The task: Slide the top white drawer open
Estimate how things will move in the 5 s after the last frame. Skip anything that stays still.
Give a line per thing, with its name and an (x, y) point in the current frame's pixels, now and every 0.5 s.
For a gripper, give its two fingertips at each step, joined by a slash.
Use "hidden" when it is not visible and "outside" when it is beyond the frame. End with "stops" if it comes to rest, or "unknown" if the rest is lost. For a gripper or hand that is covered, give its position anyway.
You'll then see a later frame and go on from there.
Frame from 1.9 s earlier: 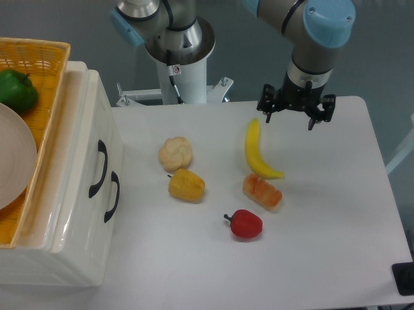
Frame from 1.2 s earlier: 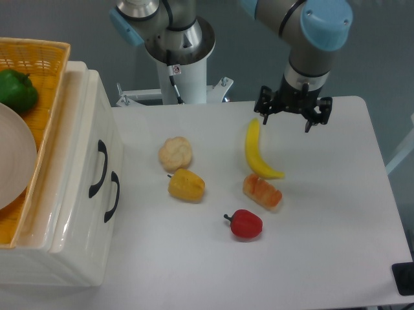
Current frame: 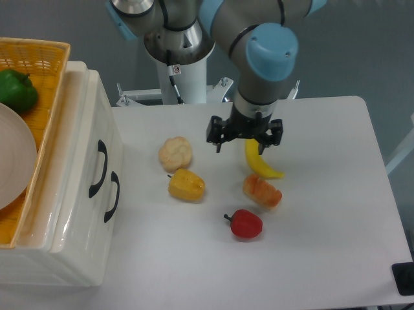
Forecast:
gripper: (261, 151)/(222, 149) (232, 157)/(193, 159) (210, 166)/(171, 168) (189, 169)/(150, 172) (185, 169)/(144, 172) (177, 167)/(136, 169) (158, 171)/(116, 173) (155, 168)/(114, 169) (147, 171)/(106, 168) (144, 171)/(103, 168) (142, 170)/(101, 167)

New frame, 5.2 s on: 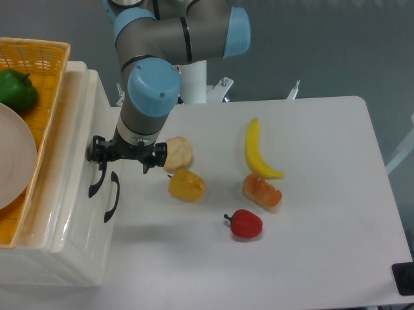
white drawer with black handle: (39, 166) (39, 166) (40, 166) (41, 165) (44, 164) (52, 165) (63, 165) (81, 166) (101, 166) (113, 167) (118, 167)
gripper: (142, 170)/(102, 167) (142, 170)/(102, 167) (142, 171)/(102, 168) (146, 171)/(105, 167) (152, 171)/(112, 166) (155, 171)/(114, 166) (167, 172)/(127, 168) (186, 172)/(146, 169) (204, 172)/(164, 170) (218, 171)/(179, 170) (222, 170)/(183, 170)

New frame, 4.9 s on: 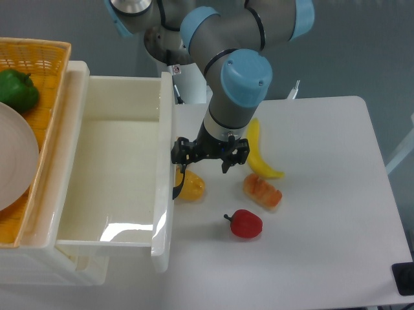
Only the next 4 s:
gripper: (222, 170)/(184, 170) (220, 171)/(182, 171) (223, 170)/(185, 170) (221, 170)/(183, 170) (221, 169)/(184, 169) (219, 168)/(182, 168) (220, 167)/(184, 167) (238, 170)/(199, 167) (275, 167)/(234, 161)

